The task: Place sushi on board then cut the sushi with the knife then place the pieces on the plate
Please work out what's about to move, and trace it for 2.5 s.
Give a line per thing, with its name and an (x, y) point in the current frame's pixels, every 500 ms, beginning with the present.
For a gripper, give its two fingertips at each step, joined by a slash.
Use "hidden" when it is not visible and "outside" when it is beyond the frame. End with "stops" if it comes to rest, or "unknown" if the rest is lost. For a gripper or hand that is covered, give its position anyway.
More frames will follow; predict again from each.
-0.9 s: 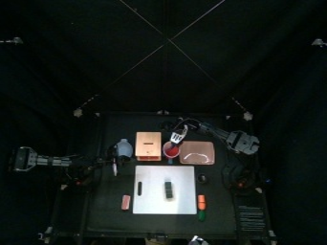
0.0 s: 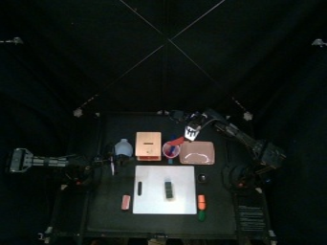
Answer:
red plastic knife: (179, 141) (177, 151) (175, 161) (173, 171) (170, 176) (169, 180)
left gripper: (131, 161)/(131, 158) (134, 165)/(134, 159) (138, 169)/(137, 160) (145, 177)/(145, 164) (154, 181)/(153, 169) (159, 184)/(159, 172)
right gripper: (184, 140)/(182, 138) (184, 150)/(183, 148) (184, 161)/(184, 159) (181, 171)/(181, 169) (179, 176)/(179, 174) (177, 179)/(177, 177)

